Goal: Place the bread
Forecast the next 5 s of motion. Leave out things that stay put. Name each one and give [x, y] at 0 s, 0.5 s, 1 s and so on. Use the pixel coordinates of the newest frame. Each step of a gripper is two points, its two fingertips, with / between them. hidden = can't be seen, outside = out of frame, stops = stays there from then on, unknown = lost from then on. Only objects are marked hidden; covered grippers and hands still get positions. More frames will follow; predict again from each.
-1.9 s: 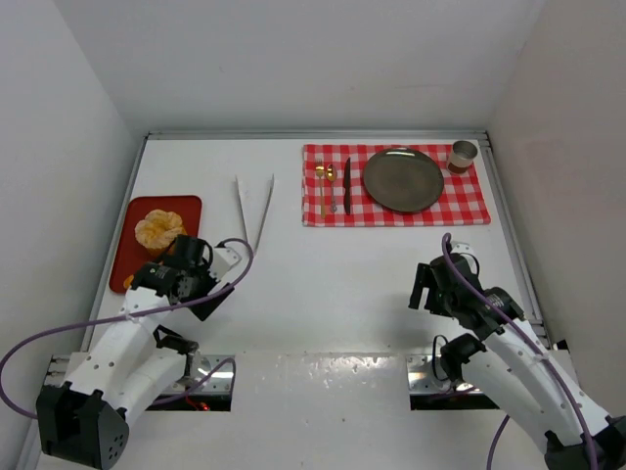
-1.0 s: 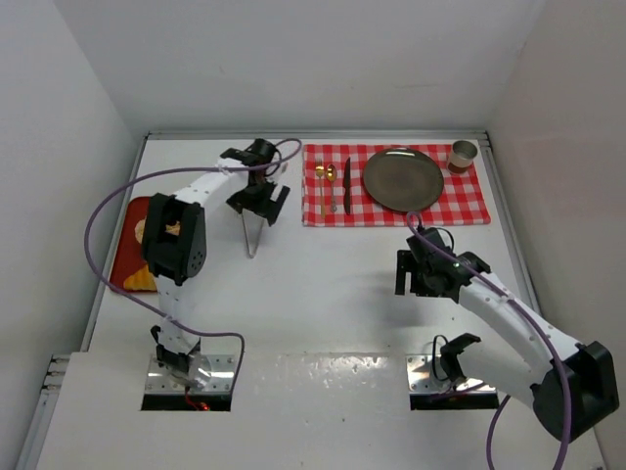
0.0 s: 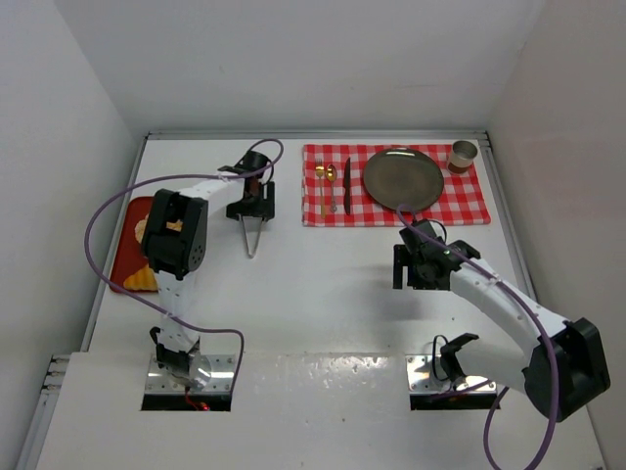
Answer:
metal tongs: [253, 213] [250, 181] [179, 182] [134, 221] [134, 238] [130, 241] [152, 191] [270, 162] [347, 173] [353, 178] [349, 165]
round bread bun: [161, 233] [161, 233] [161, 233] [161, 233] [163, 231] [159, 226] [187, 169] [313, 144] [390, 158] [394, 164] [394, 164]
robot's left gripper: [239, 217]/[265, 218] [240, 191]/[259, 194] [204, 166]/[224, 170] [118, 227]/[144, 224] [116, 250]/[139, 243] [135, 252]/[143, 249] [129, 204]/[131, 203] [292, 149]/[295, 150] [357, 159]/[360, 161] [352, 173]/[361, 180] [351, 163]/[365, 172]
robot's right gripper: [401, 284]/[432, 285] [406, 278]/[438, 280] [411, 280]/[442, 283] [409, 290]/[440, 292] [408, 291]/[439, 293] [410, 292]/[441, 295] [410, 290]/[441, 293] [414, 281]/[445, 283] stops

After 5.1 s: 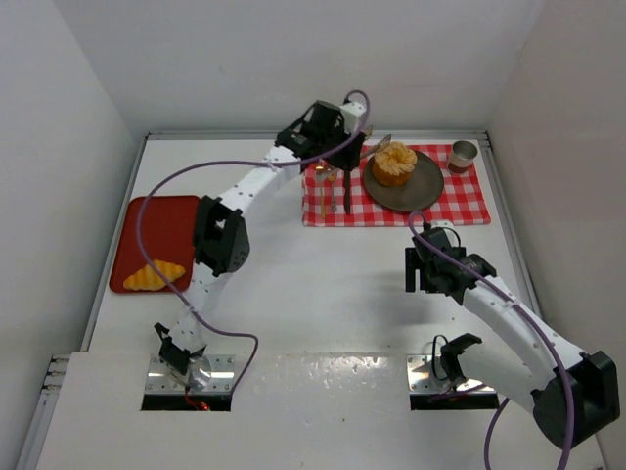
metal tongs: [347, 162] [177, 194] [132, 257] [133, 272] [130, 269] [134, 274] [134, 276] [132, 274] [149, 251] [259, 222] [353, 199]
striped croissant: [155, 276] [155, 276] [155, 276] [155, 276] [155, 276] [155, 276] [155, 275] [151, 268] [172, 240] [291, 214] [390, 191]
robot's left gripper: [341, 152]/[355, 160] [165, 194]/[183, 196] [126, 271]/[144, 269] [128, 284]/[145, 282] [126, 281]/[145, 279] [125, 290]/[145, 288] [128, 291]/[143, 290] [133, 296]/[140, 295] [125, 268]/[131, 268] [227, 170]/[232, 172] [365, 200]/[368, 204]
robot's right gripper: [415, 282]/[447, 282] [403, 282]/[434, 279] [388, 281]/[417, 272] [385, 281]/[415, 273] [387, 284]/[417, 275] [387, 284]/[417, 275] [388, 284]/[417, 275] [389, 283]/[418, 274] [390, 281]/[420, 272] [415, 282]/[448, 279] [447, 275]/[482, 275]

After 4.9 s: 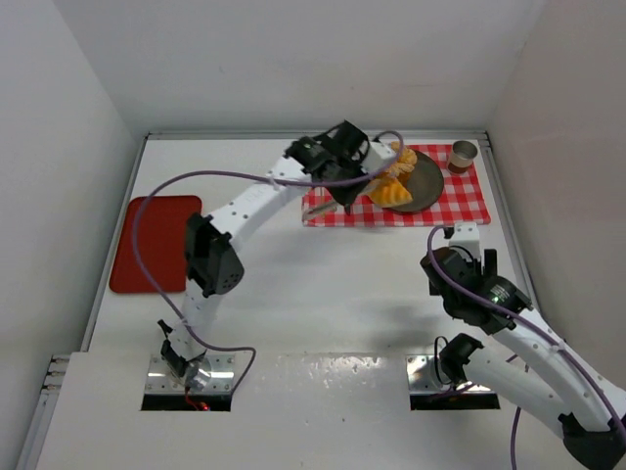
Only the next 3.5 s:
metal tongs: [346, 199] [377, 201] [384, 211] [385, 216] [389, 210] [366, 193] [279, 184] [241, 230]
striped croissant: [385, 193] [407, 186] [409, 192] stops
robot's left gripper: [347, 195]/[351, 199] [380, 197]/[384, 200] [387, 207]/[391, 210] [385, 215]/[389, 218] [383, 209]/[397, 217] [384, 192]/[397, 201] [267, 184]/[280, 188] [231, 235]/[250, 236]
robot's right gripper: [444, 275]/[480, 275] [446, 276]/[481, 273] [447, 274]/[482, 272] [447, 274]/[483, 272] [445, 276]/[482, 273] [441, 278]/[478, 275] [430, 287]/[465, 284] [418, 306]/[452, 306]

